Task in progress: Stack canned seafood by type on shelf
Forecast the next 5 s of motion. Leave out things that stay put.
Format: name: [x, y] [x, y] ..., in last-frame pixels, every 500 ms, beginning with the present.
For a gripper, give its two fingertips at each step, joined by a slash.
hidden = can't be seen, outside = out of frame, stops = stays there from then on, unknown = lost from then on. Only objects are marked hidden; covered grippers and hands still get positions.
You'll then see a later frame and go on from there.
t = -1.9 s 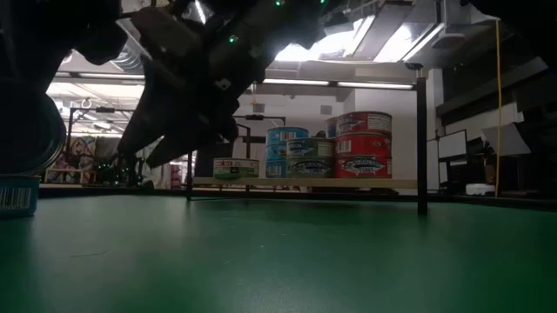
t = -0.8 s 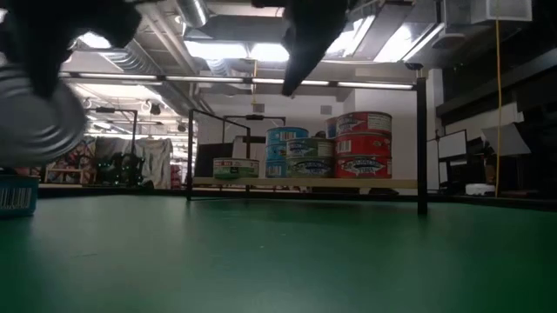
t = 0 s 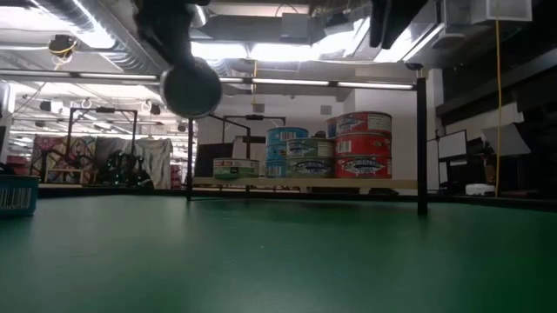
green seafood can: [191, 88] [214, 95] [239, 120] [235, 138] [236, 141] [236, 143] [234, 147] [234, 149] stops
robot's left gripper: [188, 78]/[192, 76] [213, 82]/[215, 86] [240, 106]/[240, 115] [238, 128]/[237, 138] [239, 134]/[237, 145] [240, 135]/[237, 150] [232, 137]/[226, 153] [231, 140]/[226, 154] [239, 136]/[236, 151] [237, 120]/[233, 134] [164, 94]/[160, 81]
robot's right gripper: [383, 43]/[374, 43] [415, 45]/[406, 54] [380, 49]/[370, 72] [372, 42]/[361, 69] stops

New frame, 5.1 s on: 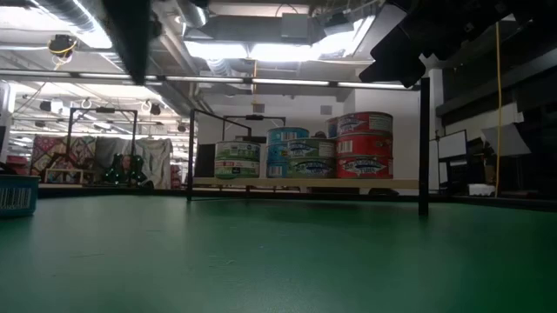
blue seafood can: [4, 196] [4, 196] [4, 196] [4, 196] [5, 196] [12, 195] [27, 195] [75, 189] [178, 166] [249, 152] [268, 130]
robot's left gripper: [143, 87]/[141, 70] [17, 99]/[39, 89] outside outside outside outside [14, 181]/[14, 181] [73, 175]/[73, 175] [177, 135]/[177, 135] [248, 114]/[248, 114] [265, 98]/[265, 98]
robot's right gripper: [373, 42]/[362, 69] [374, 44]/[363, 70] [374, 44]/[363, 71] [374, 44]/[363, 71] [374, 44]/[363, 71] [374, 44]/[363, 71] [374, 44]/[363, 71] [374, 44]/[363, 70] [373, 42]/[360, 66] [358, 57]/[342, 70] [358, 41]/[342, 57]

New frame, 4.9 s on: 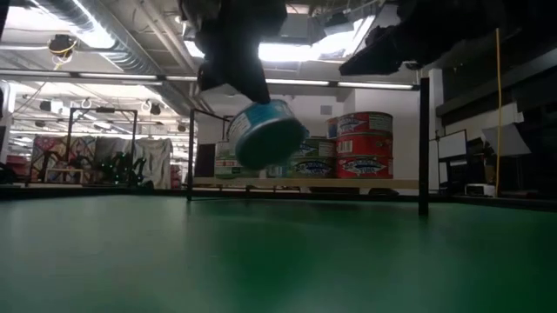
blue seafood can: [266, 135] [276, 110] [279, 107] [283, 104] [285, 104] [285, 112] [284, 115] [285, 119] stops
robot's left gripper: [263, 103]/[263, 103] [274, 81]/[274, 81] [281, 69]/[281, 69] [286, 60]/[286, 60] [286, 88]/[286, 88] [284, 98]/[284, 98] [283, 104]/[283, 104] [280, 110]/[281, 110] [278, 73]/[280, 72] outside [154, 10]/[154, 9]
robot's right gripper: [357, 50]/[341, 64] [365, 5]/[349, 27] outside/[353, 13] outside/[353, 13] outside/[352, 14] outside/[353, 14] outside/[353, 14] outside/[354, 18] outside/[359, 3] outside outside

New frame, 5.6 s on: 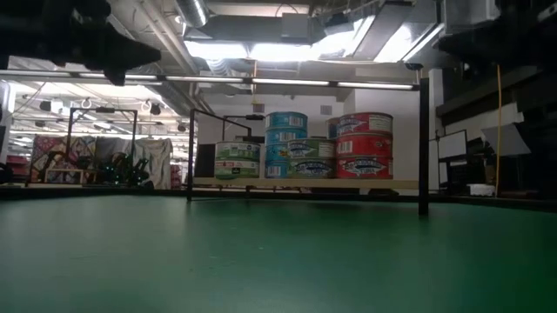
robot's left gripper: [161, 54]/[161, 53] [154, 54]/[154, 54] [149, 76]/[148, 75] stops
robot's right gripper: [443, 33]/[441, 35] [444, 61]/[444, 62] [458, 58]/[457, 58] [459, 70]/[458, 71] [464, 67]/[463, 68] [470, 54]/[469, 54] [467, 60]/[466, 60] [479, 58]/[478, 58] [477, 57]/[475, 58] [476, 60]/[475, 61] [474, 62]/[472, 62]

